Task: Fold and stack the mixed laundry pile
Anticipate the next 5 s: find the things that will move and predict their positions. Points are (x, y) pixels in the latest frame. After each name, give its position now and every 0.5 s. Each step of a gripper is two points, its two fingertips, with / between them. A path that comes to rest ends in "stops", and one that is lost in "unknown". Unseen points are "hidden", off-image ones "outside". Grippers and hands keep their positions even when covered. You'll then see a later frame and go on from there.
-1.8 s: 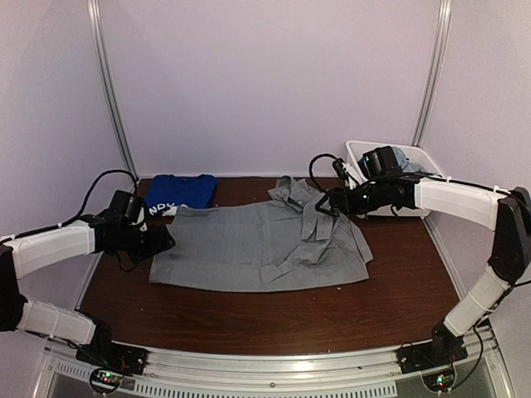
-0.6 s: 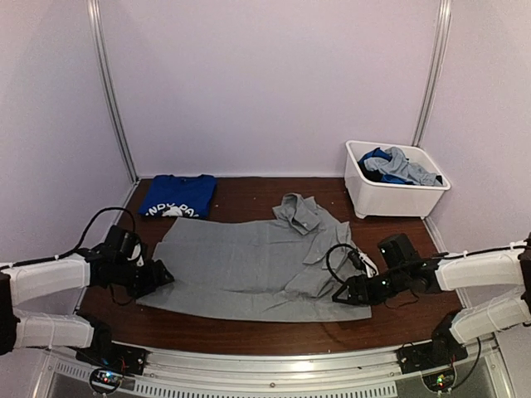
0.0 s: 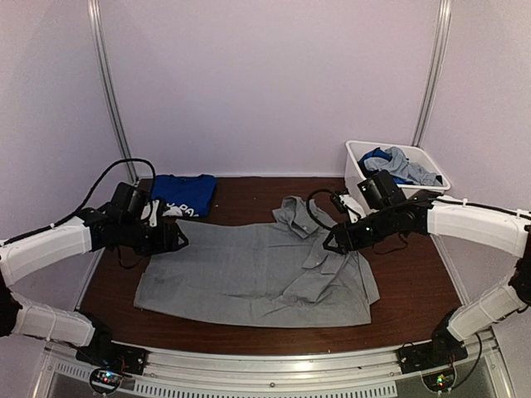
grey button-up shirt: (260, 270) (260, 270) (262, 269) (263, 268) (263, 266) (263, 263) stops
robot's left gripper: (167, 247)/(187, 242) (168, 246)/(190, 241) (169, 245)/(190, 240) (169, 245)/(190, 240) (169, 244)/(191, 240) (168, 241)/(190, 237) (163, 233)/(184, 227) (189, 216)/(206, 211) (220, 190)/(232, 188) (230, 178)/(238, 176) (240, 172)/(240, 172)
robot's right gripper: (323, 247)/(338, 243) (308, 276)/(324, 262) (317, 275)/(325, 266) (319, 247)/(320, 246) (320, 234)/(320, 233) (290, 153)/(291, 153) (250, 154)/(251, 154) (247, 158)/(247, 158) (260, 151)/(260, 151) (260, 147)/(260, 147) (265, 148)/(273, 150)

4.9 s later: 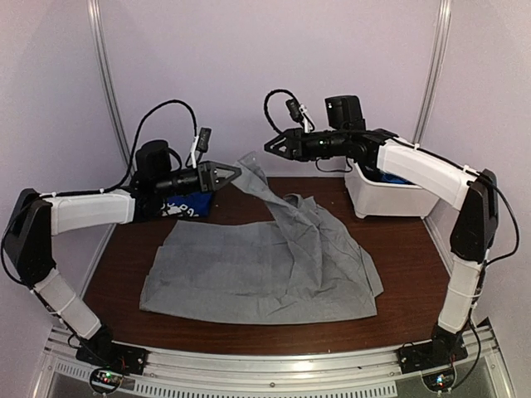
robot's left gripper: (240, 172)/(240, 172) (245, 186)/(245, 185) (248, 174)/(249, 174) (236, 172)/(247, 163) (197, 166)/(219, 164) (239, 175)/(249, 179) (253, 175)/(257, 176) (257, 164)/(257, 164) (260, 140)/(260, 140) (260, 180)/(261, 181) (260, 175)/(260, 176)
robot's right gripper: (265, 148)/(273, 150) (278, 186)/(291, 176) (262, 200)/(275, 185) (263, 185)/(263, 185) (272, 165)/(272, 165) (272, 163)/(272, 162) (272, 162)/(272, 162) (276, 163)/(276, 163) (308, 192)/(316, 188) (313, 233)/(322, 231) (302, 240)/(310, 237)

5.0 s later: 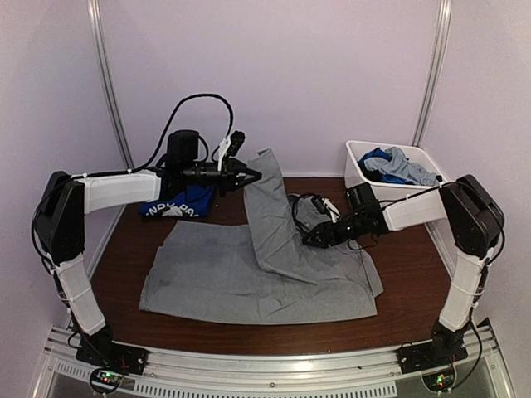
robot's left gripper: (260, 176)/(260, 177) (260, 175)/(260, 176) (260, 173)/(260, 174) (258, 160)/(259, 166) (230, 179)/(240, 184) (281, 244)/(287, 250) (289, 256)/(295, 260) (257, 236)/(269, 244) (146, 213)/(169, 205) (150, 243)/(173, 233) (147, 246)/(171, 235)
robot's right gripper: (303, 242)/(311, 239) (293, 213)/(295, 210) (281, 192)/(282, 188) (281, 171)/(281, 171) (290, 159)/(290, 159) (287, 171)/(287, 171) (281, 159)/(281, 159) (274, 184)/(274, 184) (238, 215)/(238, 215) (216, 260)/(217, 260) (192, 252)/(204, 245)

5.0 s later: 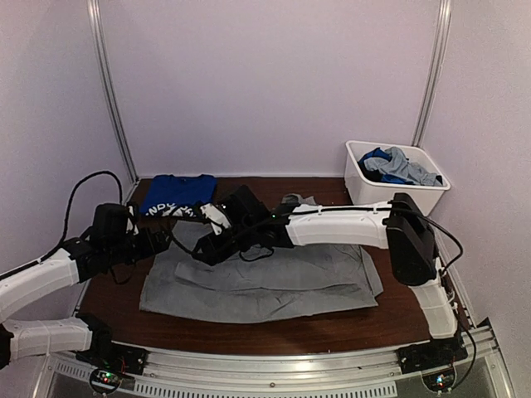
grey button-up shirt: (261, 265) (261, 265) (261, 266) (262, 267) (263, 268) (265, 268) (268, 270) (271, 271) (271, 271) (272, 274) (274, 281)
robot's left gripper: (147, 246)/(171, 235) (143, 268)/(167, 257) (142, 282)/(168, 271) (138, 290)/(165, 278) (134, 299)/(156, 289) (144, 302)/(155, 296) (143, 300)/(144, 299) (154, 269)/(169, 264) (186, 267)/(200, 264) (181, 277)/(199, 275) (166, 284)/(187, 282)
robot's right gripper: (194, 256)/(208, 248) (311, 256)/(326, 252) (354, 293)/(363, 293) (358, 307)/(366, 308) (368, 310)/(382, 314) (373, 314)/(373, 314) (382, 312)/(383, 312) (367, 267)/(383, 272) (333, 277)/(340, 278) (344, 286)/(349, 287) (344, 290)/(356, 292)

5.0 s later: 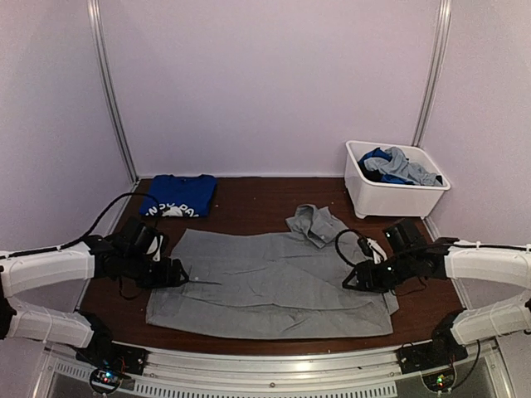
robot's left gripper: (166, 282)/(188, 279) (175, 236)/(196, 230) (172, 238)/(193, 231) (173, 233)/(195, 228) (174, 231)/(198, 226) (181, 228)/(198, 227) (184, 227)/(197, 230) (190, 226)/(198, 230) (187, 227)/(196, 232) stops
robot's right gripper: (343, 285)/(356, 286) (317, 238)/(336, 238) (317, 201)/(317, 201) (317, 170)/(333, 169) (320, 223)/(340, 220) (321, 207)/(321, 207) (319, 194)/(320, 194) (319, 176)/(319, 176) (320, 176)/(320, 176) (321, 173)/(321, 173) (322, 167)/(322, 167)

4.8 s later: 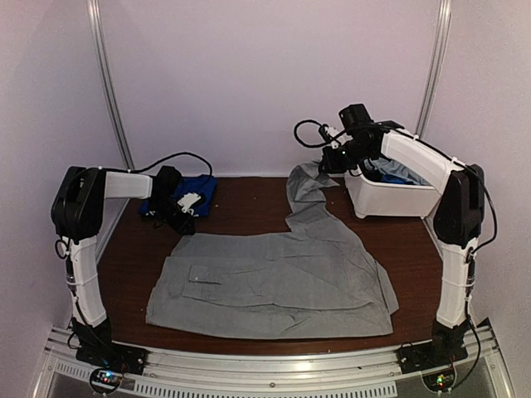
grey button-up shirt: (276, 275) (276, 274) (275, 269) (275, 274) (275, 278) (270, 291) (267, 299) (264, 301) (264, 292) (268, 272) (266, 271)
robot's left gripper: (190, 230)/(195, 234) (190, 233)/(192, 234) (184, 218)/(185, 219) (173, 230)/(173, 230) (171, 243)/(171, 244) (156, 259)/(158, 265) (158, 252)/(163, 265) (183, 233)/(191, 236) (200, 275)/(205, 276) (202, 229)/(213, 231) (174, 213)/(189, 216)
robot's right gripper: (321, 170)/(321, 170) (322, 165)/(322, 165) (320, 152)/(321, 152) (331, 181)/(331, 181) (362, 195)/(362, 195) (379, 221)/(379, 221) (326, 243)/(327, 243) (300, 256)/(301, 255) (310, 268)/(310, 268) (298, 211)/(299, 211) (244, 260)/(248, 248)

